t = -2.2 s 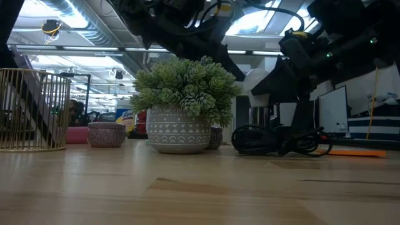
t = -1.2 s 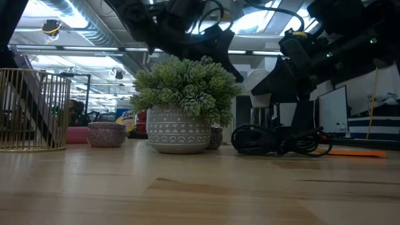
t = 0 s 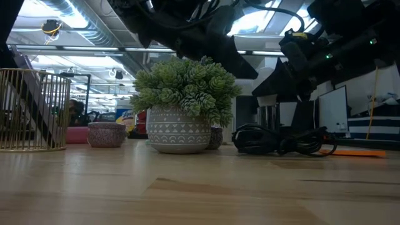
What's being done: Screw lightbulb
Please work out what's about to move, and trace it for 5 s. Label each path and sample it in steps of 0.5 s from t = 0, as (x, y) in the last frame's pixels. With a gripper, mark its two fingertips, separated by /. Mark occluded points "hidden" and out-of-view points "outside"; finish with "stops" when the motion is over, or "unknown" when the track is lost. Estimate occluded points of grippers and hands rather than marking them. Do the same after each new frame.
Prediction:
white lightbulb: (266, 88) (264, 83) (264, 81) (265, 78) (265, 76) (267, 74) (262, 75) (263, 75) (267, 75) (267, 72) (265, 71)
chrome lamp base: (267, 128) (265, 123) (265, 120) (265, 118) (264, 114) (263, 109) (262, 111) (265, 112) (267, 111) (263, 107) (256, 107)
bundled black power cord: (284, 140) (282, 140) (279, 140) (276, 139) (272, 138) (264, 135) (258, 138) (255, 138) (251, 135) (242, 132) (226, 131)
robot's left gripper: (256, 74)/(256, 74) (249, 87)/(249, 87) (256, 104)/(256, 104) (251, 115)/(251, 115) (265, 87)/(265, 87) (254, 102)/(254, 102) (245, 118)/(245, 118) (239, 121)/(239, 121) (253, 97)/(253, 97) (258, 104)/(258, 104) (243, 117)/(243, 117)
robot's right gripper: (253, 87)/(261, 96) (252, 84)/(259, 92) (252, 81)/(258, 89) (252, 81)/(258, 89) (253, 78)/(262, 85) (255, 72)/(265, 80) (251, 76)/(258, 84) (252, 77)/(259, 85) (258, 79)/(266, 85) (256, 71)/(265, 79) (254, 72)/(262, 80)

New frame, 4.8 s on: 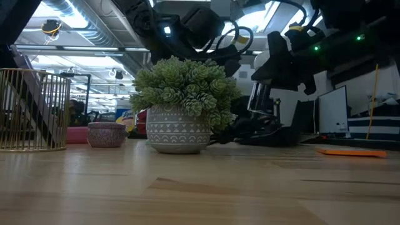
white lightbulb: (265, 71) (265, 72) (255, 79) (241, 87) (237, 92) (236, 92) (236, 92) (245, 103) (255, 115) (285, 125) (253, 134)
chrome lamp base: (258, 106) (255, 108) (249, 117) (241, 127) (237, 131) (237, 131) (237, 131) (240, 132) (243, 132) stops
bundled black power cord: (233, 131) (217, 131) (206, 133) (199, 136) (196, 136) (196, 136) (196, 136) (198, 136) stops
robot's left gripper: (246, 116)/(246, 116) (239, 118)/(240, 118) (231, 115)/(231, 115) (230, 113)/(230, 113) (230, 113)/(230, 113) (221, 87)/(221, 87) (225, 85)/(225, 85) (225, 86)/(225, 86) (228, 84)/(228, 84) (227, 84)/(227, 84) (224, 51)/(224, 51)
robot's right gripper: (254, 71)/(262, 79) (254, 76)/(262, 83) (255, 79)/(263, 86) (252, 80)/(259, 87) (253, 83)/(260, 90) (253, 83)/(260, 90) (250, 77)/(256, 84) (249, 81)/(256, 87) (251, 84)/(259, 89) (251, 82)/(258, 88) outside/(272, 11)

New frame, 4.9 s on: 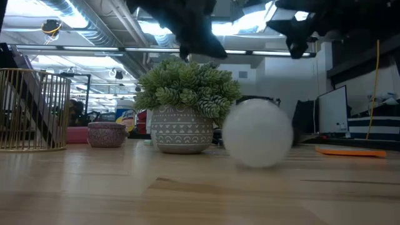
white lightbulb: (258, 133) (234, 135) (250, 135) (289, 136) (328, 138) (319, 137) (280, 136) (262, 136) (274, 136) (305, 137) (339, 138)
robot's left gripper: (226, 58)/(226, 58) (205, 8)/(205, 8) outside outside (129, 0)/outside (119, 27)/(119, 27) (112, 59)/(112, 59) (97, 96)/(97, 96) (101, 64)/(100, 63) (100, 53)/(100, 53) (100, 53)/(100, 53)
robot's right gripper: outside/(269, 18) outside outside outside outside (320, 43)/(319, 45) (320, 51)/(319, 53) (320, 54)/(319, 55) (324, 44)/(323, 46) stops

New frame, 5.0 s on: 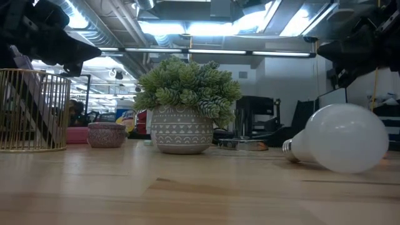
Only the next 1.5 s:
white lightbulb: (339, 138) (322, 138) (291, 137) (275, 136)

